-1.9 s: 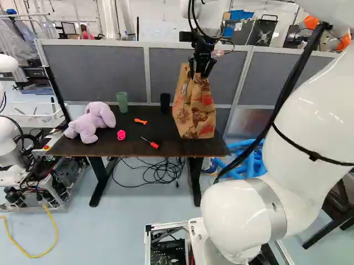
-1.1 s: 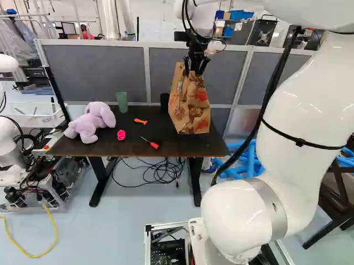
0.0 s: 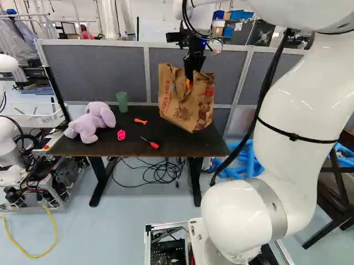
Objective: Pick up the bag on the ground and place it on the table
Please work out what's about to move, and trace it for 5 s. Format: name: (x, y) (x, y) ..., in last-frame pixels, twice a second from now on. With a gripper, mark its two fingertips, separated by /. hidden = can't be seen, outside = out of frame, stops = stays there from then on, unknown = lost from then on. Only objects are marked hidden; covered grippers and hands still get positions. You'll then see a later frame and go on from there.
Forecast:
brown paper bag: (186, 98) (184, 98) (181, 100) (181, 104) (181, 109) (181, 113) (181, 113) (182, 115) (182, 116) stops
robot's right gripper: (189, 88)/(190, 88) (189, 88)/(190, 88) (187, 90)/(188, 90) (186, 94)/(187, 93) (186, 99)/(186, 99) (185, 105)/(186, 105) (185, 105)/(186, 105) (183, 106)/(188, 104) (180, 105)/(192, 99) (180, 100)/(192, 94) (181, 95)/(194, 90)

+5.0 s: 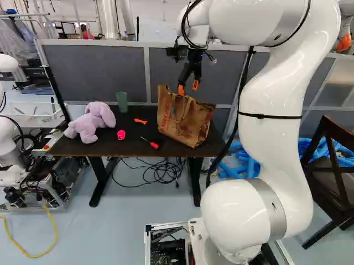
brown paper bag: (184, 118) (184, 118) (184, 118) (182, 116) (179, 111) (177, 105) (174, 101) (172, 96) stops
robot's right gripper: (181, 95)/(194, 90) (183, 90)/(196, 86) (184, 87)/(197, 84) (184, 87)/(197, 84) (184, 87)/(197, 84) (184, 87)/(197, 84) (184, 87)/(197, 84) (184, 87)/(197, 84) (184, 87)/(197, 84) (183, 89)/(197, 84) (182, 92)/(197, 87)

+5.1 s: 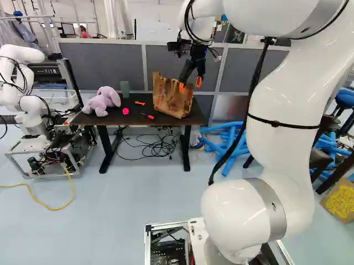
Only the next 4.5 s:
robot's right gripper: (182, 93)/(197, 87) (181, 97)/(197, 91) (181, 102)/(198, 95) (180, 107)/(199, 99) (181, 111)/(201, 104) (181, 114)/(203, 109) (182, 116)/(204, 113) (182, 117)/(206, 116) stops

